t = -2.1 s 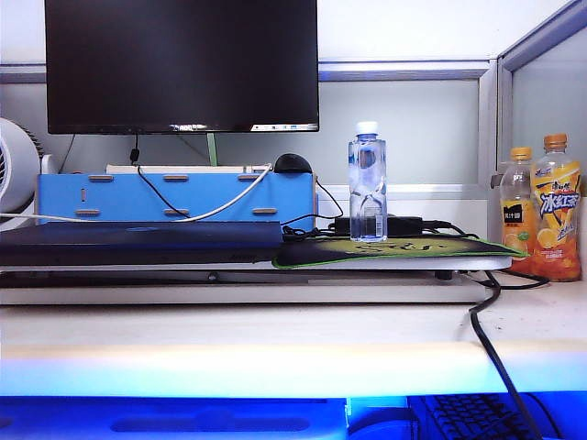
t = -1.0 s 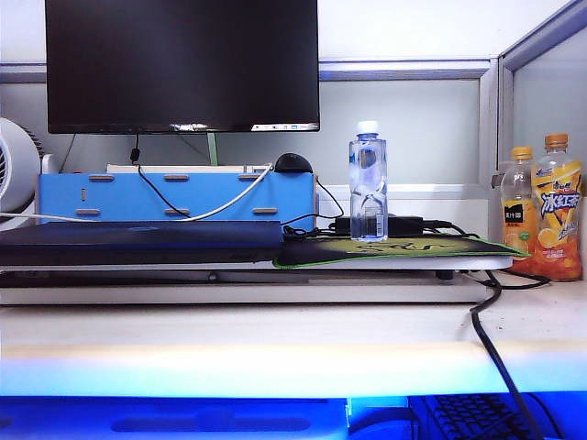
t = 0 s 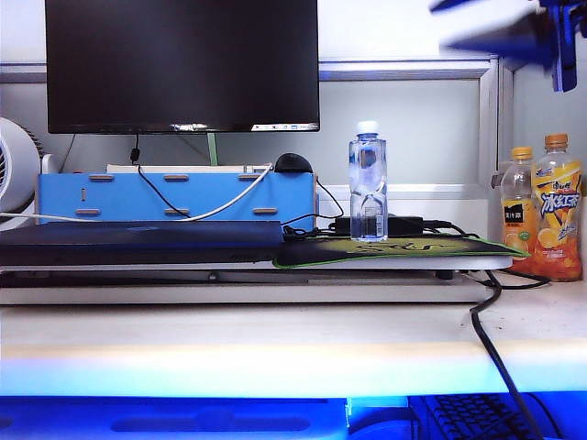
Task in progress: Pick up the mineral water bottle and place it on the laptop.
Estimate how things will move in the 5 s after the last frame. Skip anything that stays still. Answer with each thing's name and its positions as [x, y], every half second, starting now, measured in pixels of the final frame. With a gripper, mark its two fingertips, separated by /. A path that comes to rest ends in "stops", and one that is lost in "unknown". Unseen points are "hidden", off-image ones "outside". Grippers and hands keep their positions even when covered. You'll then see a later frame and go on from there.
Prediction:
clear mineral water bottle: [368, 182] [368, 182] [368, 182] [368, 182] [368, 182] [368, 182] [363, 159] [350, 97] [238, 58] [182, 110] [182, 150]
robot's right gripper: [432, 8]/[443, 47] [402, 82]/[462, 79] [356, 149]/[408, 139] [349, 181]/[399, 169] [337, 167]/[383, 158] [338, 192]/[383, 182] [353, 182]/[372, 178] [331, 97]/[349, 96] [212, 44]/[232, 49] [152, 103]/[175, 107] [161, 152]/[184, 152]

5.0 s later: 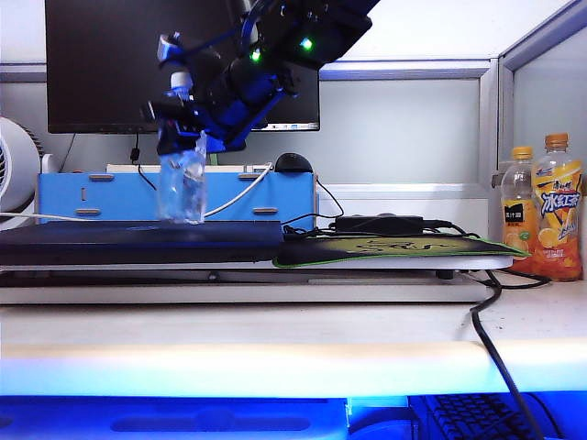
robot's right gripper: [161, 150]/[183, 151] [141, 151]/[192, 148] [147, 44]/[201, 45] outside outside outside outside outside outside outside outside

